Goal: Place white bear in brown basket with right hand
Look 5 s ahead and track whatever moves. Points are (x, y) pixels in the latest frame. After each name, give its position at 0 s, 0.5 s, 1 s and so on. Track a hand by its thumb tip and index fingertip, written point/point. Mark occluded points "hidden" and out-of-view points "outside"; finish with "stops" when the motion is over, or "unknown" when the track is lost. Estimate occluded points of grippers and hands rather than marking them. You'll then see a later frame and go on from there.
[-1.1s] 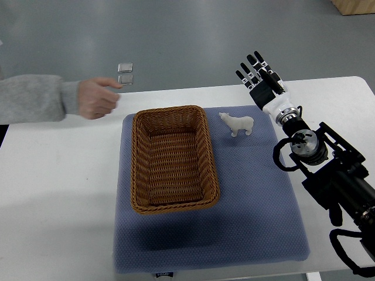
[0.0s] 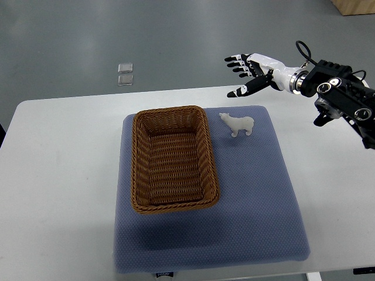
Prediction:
white toy bear: (237, 124) (237, 124) (237, 124) (237, 124) (233, 106) (222, 61) (178, 83) (168, 115) (167, 138) (167, 150) (167, 150)
black and white robot hand: (229, 95)/(226, 59) (234, 112)/(227, 78) (240, 128)/(227, 96) (238, 132)/(229, 108) (232, 116)/(226, 96) (221, 72)/(215, 49) (178, 94)/(170, 71) (172, 125)/(160, 104) (174, 146)/(157, 126) (174, 158)/(151, 130) (166, 82)/(164, 46)

